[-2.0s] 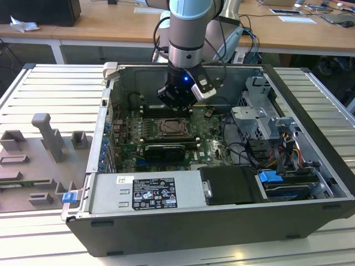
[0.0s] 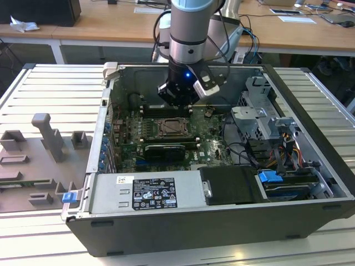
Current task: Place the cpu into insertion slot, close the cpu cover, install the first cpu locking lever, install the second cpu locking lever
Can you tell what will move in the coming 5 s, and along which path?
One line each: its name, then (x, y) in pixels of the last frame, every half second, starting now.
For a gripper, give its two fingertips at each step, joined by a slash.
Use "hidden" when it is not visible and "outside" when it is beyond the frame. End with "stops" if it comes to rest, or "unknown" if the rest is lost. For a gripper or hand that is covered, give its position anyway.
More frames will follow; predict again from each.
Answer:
gripper: (180, 114)/(180, 114) (180, 116)/(180, 116) (180, 117)/(180, 117) (181, 118)/(181, 118) (181, 120)/(181, 120) (182, 124)/(181, 124) (182, 126)/(182, 126) (182, 128)/(182, 128) (182, 129)/(182, 129) (177, 129)/(176, 129) (176, 129)/(175, 129)

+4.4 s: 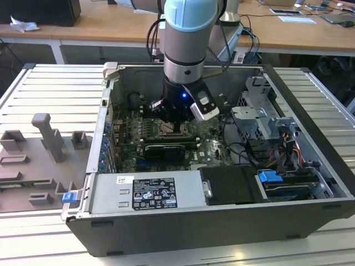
gripper: (177, 129)/(177, 129) (176, 129)/(176, 129) (175, 129)/(175, 129) (174, 129)/(174, 129) (173, 129)/(173, 129) (172, 129)/(172, 129) (172, 129)/(171, 129) (172, 129)/(171, 129) (171, 129)/(171, 129) (169, 131)/(169, 131) (167, 133)/(167, 133)

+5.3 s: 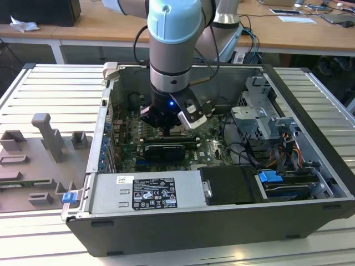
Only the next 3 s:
gripper: (166, 133)/(166, 133) (164, 135)/(164, 135) (160, 136)/(160, 136) (158, 136)/(158, 136) (158, 136)/(158, 136) (157, 136)/(157, 136) (157, 133)/(157, 133)

